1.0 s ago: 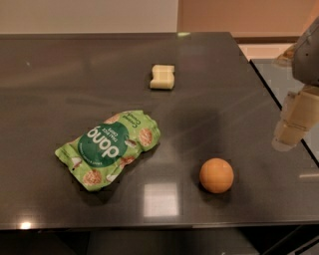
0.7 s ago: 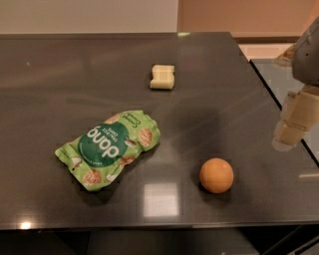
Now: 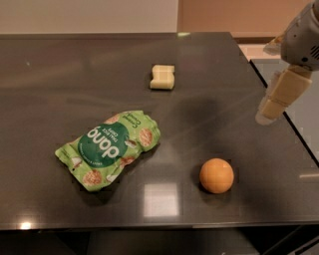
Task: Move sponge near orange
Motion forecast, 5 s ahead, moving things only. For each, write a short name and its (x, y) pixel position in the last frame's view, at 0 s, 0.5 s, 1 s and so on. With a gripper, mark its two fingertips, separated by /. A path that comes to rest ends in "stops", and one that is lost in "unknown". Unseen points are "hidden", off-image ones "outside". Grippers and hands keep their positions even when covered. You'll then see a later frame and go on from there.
robot gripper: (262, 121)/(266, 49) (233, 100)/(244, 41) (203, 90)/(220, 40) (182, 89)/(202, 44) (166, 89)/(188, 47) (153, 91)/(176, 51) (148, 93)/(171, 55) (148, 96)/(171, 59) (150, 96)/(169, 63) (157, 91)/(163, 79) (163, 88)/(168, 77)

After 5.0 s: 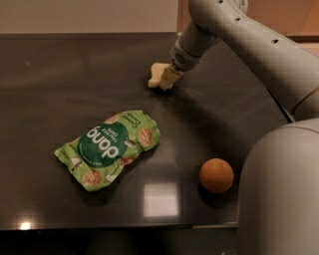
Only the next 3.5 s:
yellow sponge: (161, 76) (171, 77) (183, 87) (195, 105) (207, 118) (215, 127) (218, 130) (217, 129)
robot gripper: (163, 88)/(168, 77) (176, 91)/(180, 79) (191, 102)/(193, 89) (208, 122)/(208, 107) (222, 136)/(220, 119) (231, 146)/(228, 127) (235, 149)/(232, 130) (232, 147)/(230, 129)

